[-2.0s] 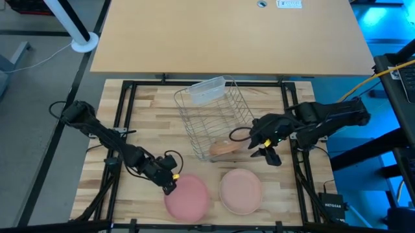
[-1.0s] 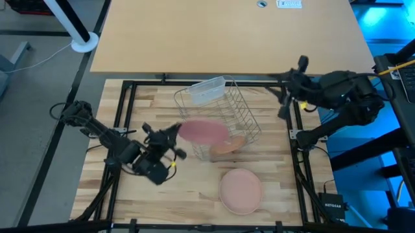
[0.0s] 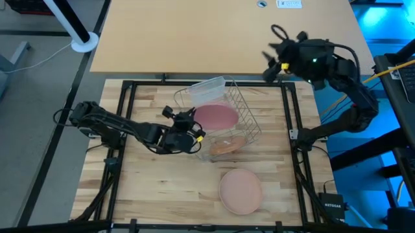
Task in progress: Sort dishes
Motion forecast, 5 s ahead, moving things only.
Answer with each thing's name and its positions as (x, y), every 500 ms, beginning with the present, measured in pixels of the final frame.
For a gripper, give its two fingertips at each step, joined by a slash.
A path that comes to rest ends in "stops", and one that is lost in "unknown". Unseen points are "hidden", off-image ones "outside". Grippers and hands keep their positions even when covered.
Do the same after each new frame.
robot's right gripper: (261, 53)/(268, 46) (243, 95)/(244, 87) (244, 114)/(244, 108) (233, 113)/(234, 107) (225, 114)/(226, 108) (224, 112)/(225, 109) (224, 106)/(224, 105) (222, 102)/(222, 101) (223, 105)/(223, 104) stops

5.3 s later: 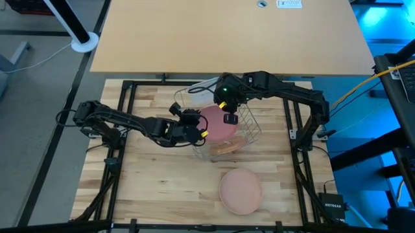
dark pink plate: (218, 123) (218, 124) (217, 125) (218, 125) (219, 118) (217, 112) (217, 118) stops
robot's left gripper: (200, 111)/(200, 111) (200, 112)/(200, 112) (200, 112)/(200, 112) (200, 112)/(201, 112) (196, 106)/(198, 109) (182, 97)/(185, 100) (177, 101)/(180, 103) (177, 103)/(180, 105) (177, 103)/(180, 105) (179, 107)/(182, 109) (185, 123)/(188, 125)
robot's right gripper: (221, 107)/(221, 104) (220, 107)/(221, 106) (219, 108)/(220, 105) (219, 105)/(219, 104) (221, 96)/(221, 95) (218, 91)/(218, 91) (215, 101)/(215, 101) stops

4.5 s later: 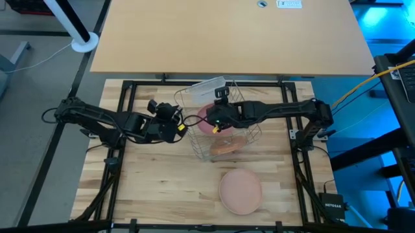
robot's left gripper: (179, 107)/(182, 109) (185, 123)/(188, 125) (176, 126)/(178, 127) (162, 109)/(163, 110) (184, 110)/(184, 110) (199, 108)/(199, 108) (202, 112)/(202, 112) (204, 112)/(204, 112) (205, 110)/(205, 110) (206, 109)/(206, 109) (210, 109)/(210, 109)

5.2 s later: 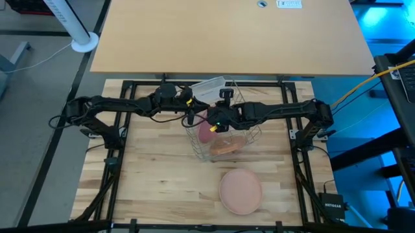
robot's left gripper: (211, 110)/(211, 110) (211, 110)/(211, 110) (210, 108)/(210, 108) (210, 108)/(210, 108) (211, 112)/(211, 112) (211, 112)/(211, 112) (211, 112)/(211, 112) (211, 112)/(211, 112) (211, 112)/(211, 112) (211, 113)/(211, 113) (210, 124)/(210, 124)
robot's right gripper: (216, 103)/(216, 102) (216, 103)/(216, 103) (219, 102)/(219, 102) (224, 105)/(224, 105) (226, 107)/(226, 107) (232, 108)/(232, 108) (233, 109)/(233, 109) (234, 110)/(234, 110) (235, 112)/(235, 112) (235, 113)/(235, 113) (235, 121)/(236, 119)

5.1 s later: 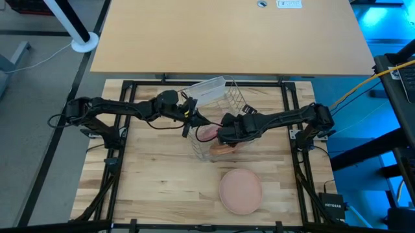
dark pink plate: (219, 132) (220, 135) (220, 137) (220, 139) (220, 141) (221, 142) (222, 146) stops
robot's left gripper: (210, 124)/(210, 124) (210, 124)/(210, 124) (210, 124)/(210, 124) (209, 128)/(209, 128) (209, 127)/(209, 127) (209, 128)/(209, 128) (209, 129)/(209, 130) (208, 129)/(208, 129) (201, 136)/(200, 136) (188, 172)/(188, 172) (190, 183)/(190, 183)
robot's right gripper: (235, 123)/(237, 121) (246, 127)/(247, 125) (247, 134)/(248, 132) (246, 135)/(248, 132) (239, 141)/(240, 137) (246, 141)/(249, 133) (249, 147)/(252, 139) (251, 149)/(254, 142) (239, 132)/(242, 124) (236, 124)/(238, 115) (240, 140)/(239, 131)

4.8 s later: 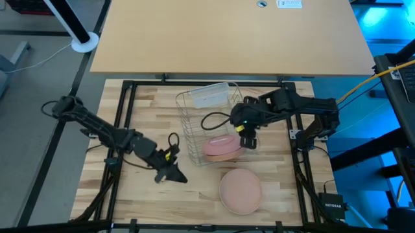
dark pink plate: (222, 146) (222, 146) (222, 146) (222, 146) (222, 146) (227, 139) stops
orange plate: (225, 152) (225, 152) (225, 152) (225, 152) (225, 152) (229, 146) stops
robot's left gripper: (187, 182)/(187, 182) (196, 187)/(196, 187) (206, 193)/(206, 193) (206, 193)/(206, 193) (206, 193)/(206, 193) (207, 192)/(207, 192) (207, 189)/(207, 189) (208, 195)/(210, 195) (220, 199)/(223, 200) (218, 195)/(222, 196) (221, 187)/(225, 187)
robot's right gripper: (238, 132)/(238, 123) (250, 151)/(248, 143) (258, 157)/(256, 148) (256, 153)/(254, 146) (255, 150)/(255, 150) (261, 139)/(261, 139) (263, 140)/(263, 139) (268, 142)/(268, 142) (269, 141)/(269, 140) stops

